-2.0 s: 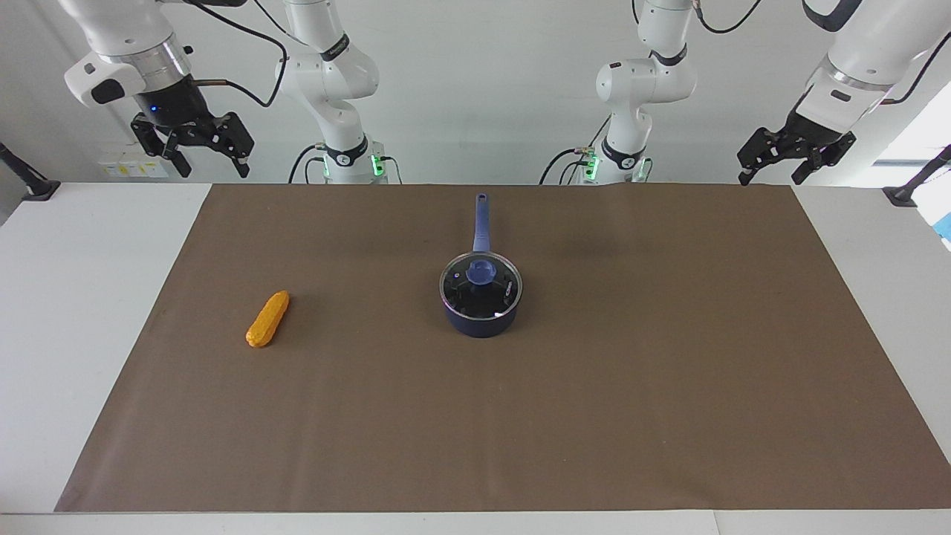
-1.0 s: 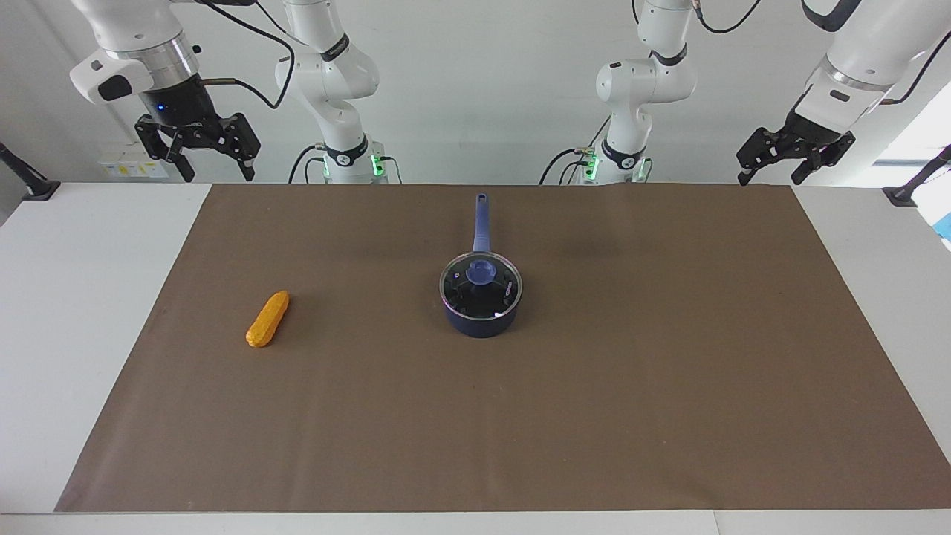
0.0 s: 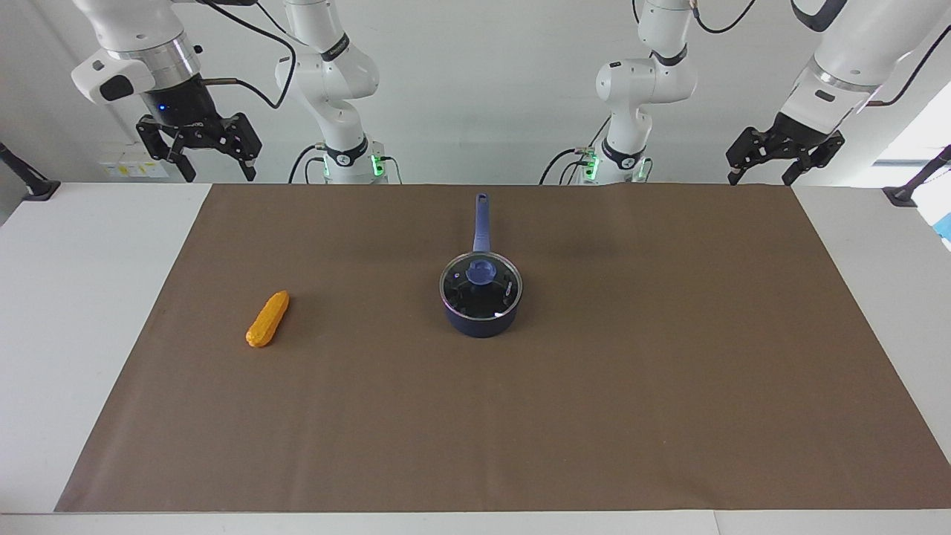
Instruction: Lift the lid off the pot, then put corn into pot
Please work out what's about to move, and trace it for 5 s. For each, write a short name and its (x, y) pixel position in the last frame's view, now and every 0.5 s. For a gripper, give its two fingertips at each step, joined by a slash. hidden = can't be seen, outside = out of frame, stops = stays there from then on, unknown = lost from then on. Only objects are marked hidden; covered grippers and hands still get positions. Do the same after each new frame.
robot's left gripper: (734, 181)/(785, 181) (695, 196)/(745, 200) (653, 222)/(702, 225) (607, 239)/(654, 241) (558, 252)/(603, 252) (509, 267)/(552, 263) (472, 266)/(514, 260) (457, 269)/(499, 264) (456, 277)/(498, 272) (458, 280)/(500, 275) (462, 281)/(502, 276)
robot's right gripper: (193, 178)/(249, 177) (194, 178)/(249, 177) (194, 178)/(249, 177) (194, 178)/(249, 177) (190, 177)/(246, 177) (190, 177)/(246, 177) (198, 211)/(252, 211) (217, 282)/(267, 283) (238, 329)/(282, 331) (242, 329)/(282, 332) (249, 329)/(282, 331)

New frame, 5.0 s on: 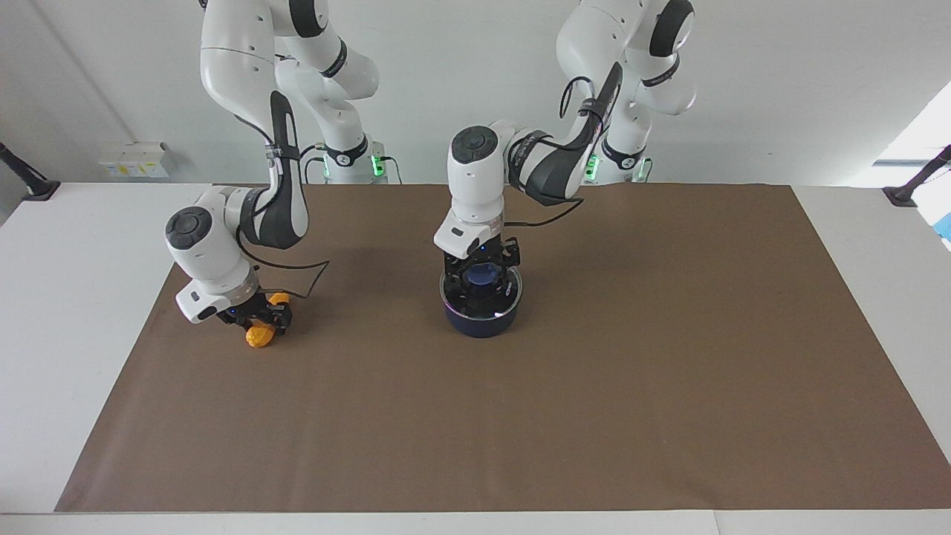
yellow corn cob: (267, 318) (267, 321) (267, 324) (267, 324) (267, 324) (274, 318) (290, 305) (356, 295) (457, 293) (480, 296) (481, 294)
glass lid with blue knob: (480, 284) (480, 284) (481, 284) (484, 285) (485, 283) (506, 280) (552, 281) (618, 297) (679, 303) stops
robot's left gripper: (462, 281)/(501, 276) (464, 281)/(501, 276) (466, 282)/(499, 278) (468, 286)/(500, 282) (475, 287)/(492, 284) (504, 280)/(523, 278) (569, 287)/(589, 286) (645, 308)/(664, 310) (676, 307)/(695, 309) (683, 309)/(701, 310) (677, 309)/(703, 310)
robot's right gripper: (251, 329)/(281, 331) (257, 332)/(275, 332) (257, 335)/(277, 335) (257, 335)/(277, 335) (257, 335)/(277, 335) (262, 331)/(281, 330) (301, 313)/(322, 313) (385, 297)/(406, 299) (462, 303)/(481, 306) (470, 305)/(489, 307) (471, 303)/(489, 305)

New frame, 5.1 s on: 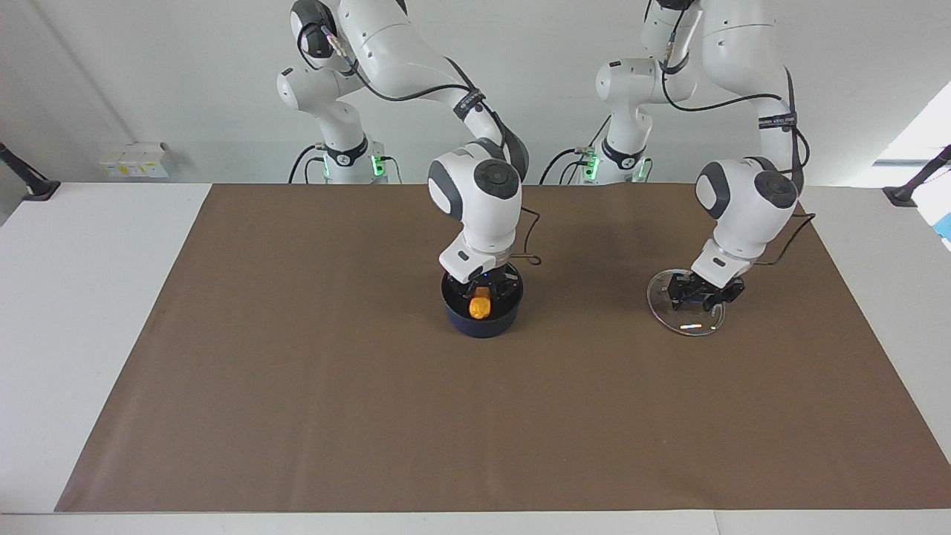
robot's left gripper: (677, 309)/(706, 311) (688, 307)/(731, 309) (711, 286)/(756, 288) (735, 238)/(786, 238) (744, 212)/(792, 211) (747, 204)/(796, 203) stops
robot's right gripper: (470, 303)/(488, 304) (474, 301)/(491, 302) (473, 301)/(491, 302) (472, 301)/(490, 302) (463, 299)/(502, 301) (449, 289)/(495, 292) (359, 274)/(410, 277) (263, 207)/(319, 207) (230, 192)/(285, 193) (220, 192)/(274, 193) (198, 174)/(253, 175)

